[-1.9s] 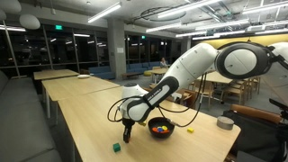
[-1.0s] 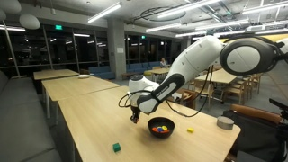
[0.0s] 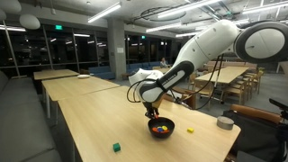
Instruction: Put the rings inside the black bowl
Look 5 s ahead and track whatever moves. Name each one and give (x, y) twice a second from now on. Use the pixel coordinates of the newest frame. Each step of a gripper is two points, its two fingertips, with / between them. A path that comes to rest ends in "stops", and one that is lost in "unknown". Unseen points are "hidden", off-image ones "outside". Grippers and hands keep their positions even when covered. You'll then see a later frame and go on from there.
orange ring: (156, 116) (155, 124) (155, 129) hidden (155, 129) hidden hidden hidden hidden (155, 129) (155, 129)
gripper: (158, 114)/(155, 119) (158, 120)/(156, 125) (156, 120)/(153, 128) (156, 125)/(156, 135) (162, 136)/(162, 148) (165, 145)/(164, 158) (166, 152)/outside (166, 159)/outside outside outside outside

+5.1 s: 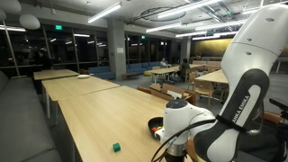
orange ring: hidden hidden hidden hidden (166, 134) (163, 121) (161, 127) (162, 130) stops
gripper: outside outside outside (170, 158)/outside (163, 130)/(161, 135) (161, 117)/(159, 121) (163, 118)/(159, 124) (162, 120)/(157, 130) (168, 136)/(165, 149) (178, 151)/outside outside

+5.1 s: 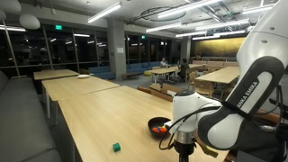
gripper: outside outside outside outside outside outside outside outside outside (182, 160)/outside (184, 154)/(180, 159)

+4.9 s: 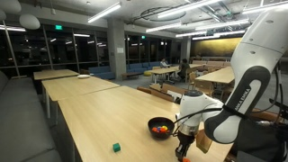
orange ring: (186, 160) (186, 160) (186, 160) (186, 160) (186, 160) (186, 160) (186, 160) (186, 160) (186, 160) (186, 160) (184, 154)
gripper: (183, 155)/(180, 160) (184, 153)/(181, 158) (182, 151)/(178, 156) (178, 145)/(175, 150) (185, 154)/(179, 160) (190, 156)/outside (193, 159)/outside (192, 157)/outside (191, 156)/outside (189, 160)/outside (186, 157)/(182, 160)

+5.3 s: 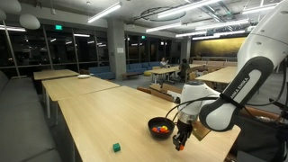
orange ring: (155, 129) (155, 129) (155, 129) (155, 129) (157, 129) (161, 133) (163, 141) (170, 149) (174, 152) stops
orange ring: (162, 130) (162, 130) (162, 130) (163, 130) (166, 130) (171, 134) (176, 142) (183, 151) (186, 154) stops
orange ring: (180, 147) (172, 136) (163, 124) (158, 125) (159, 127) (163, 131) (166, 138) (172, 146) (177, 147) stops
black bowl: (161, 127) (161, 127) (161, 127) (161, 127) (164, 127) (169, 131) (172, 138) (180, 147) (184, 149) stops
gripper: (182, 146)/(178, 150) (172, 126)/(168, 129) (163, 119)/(159, 122) (162, 123)/(157, 126) (172, 128)/(164, 134) (178, 133)/(171, 140) (182, 141)/(175, 149) (190, 151)/(182, 160) (195, 155)/outside (189, 140)/(180, 149) (195, 128)/(186, 138)

